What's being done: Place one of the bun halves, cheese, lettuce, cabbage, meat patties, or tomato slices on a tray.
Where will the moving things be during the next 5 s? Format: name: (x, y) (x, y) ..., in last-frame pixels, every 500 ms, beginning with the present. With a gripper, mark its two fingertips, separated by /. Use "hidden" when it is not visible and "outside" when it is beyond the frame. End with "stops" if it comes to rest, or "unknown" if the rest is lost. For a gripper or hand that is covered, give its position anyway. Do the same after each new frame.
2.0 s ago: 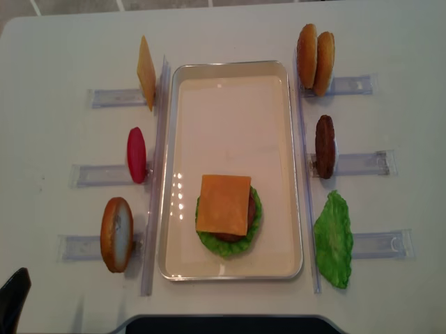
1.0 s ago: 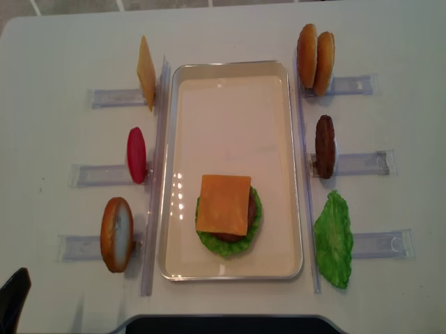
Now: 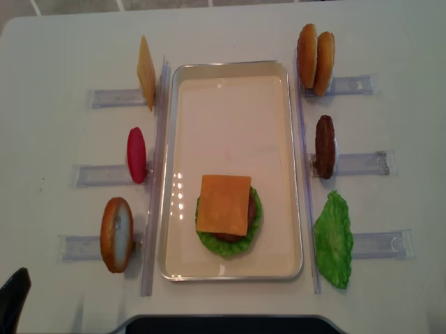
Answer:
right gripper: outside outside (433, 45)/(445, 44) (415, 20)/(439, 20) (413, 17)/(441, 17) (380, 18)/(407, 18) (339, 18)/(366, 19) (299, 18)/(326, 19) (294, 26)/(319, 27) (293, 34)/(318, 34) (294, 45)/(318, 44)

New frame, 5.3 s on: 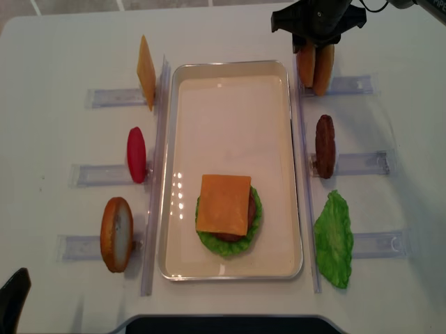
sesame top bun half: (306, 56) (306, 55) (306, 52) (304, 48) (296, 45) (267, 73) (245, 109) (224, 146) (213, 170) (214, 182) (215, 193)
right gripper: (295, 53)/(318, 51) (298, 52)/(316, 50) (298, 46)/(317, 45) (296, 39)/(317, 38) (287, 33)/(313, 33) (260, 66)/(287, 65) (239, 101)/(265, 102) (219, 136)/(243, 139) (209, 160)/(232, 164) (210, 170)/(232, 174) (211, 181)/(233, 185)

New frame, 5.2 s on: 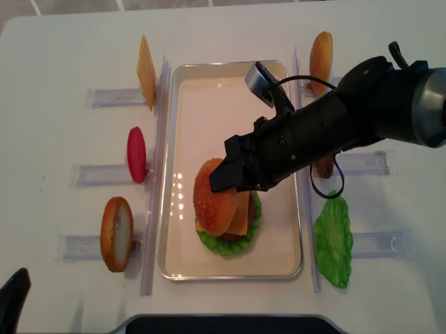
sesame top bun half: (215, 197) (217, 202) (219, 199) (219, 199) (220, 199) (225, 199) stops
right gripper: (211, 184)/(233, 188) (213, 189)/(234, 193) (216, 186)/(237, 189) (216, 186)/(237, 189) (217, 185)/(240, 190) (219, 179)/(247, 187) (233, 167)/(267, 173) (255, 137)/(290, 142) (298, 128)/(339, 125) (345, 113)/(387, 108) (408, 94)/(429, 91)

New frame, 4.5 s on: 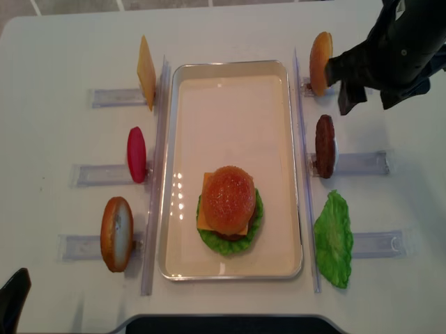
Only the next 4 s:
right gripper: (342, 113)/(385, 109) (406, 95)/(427, 92) (436, 93)/(445, 91) outside outside outside outside outside outside

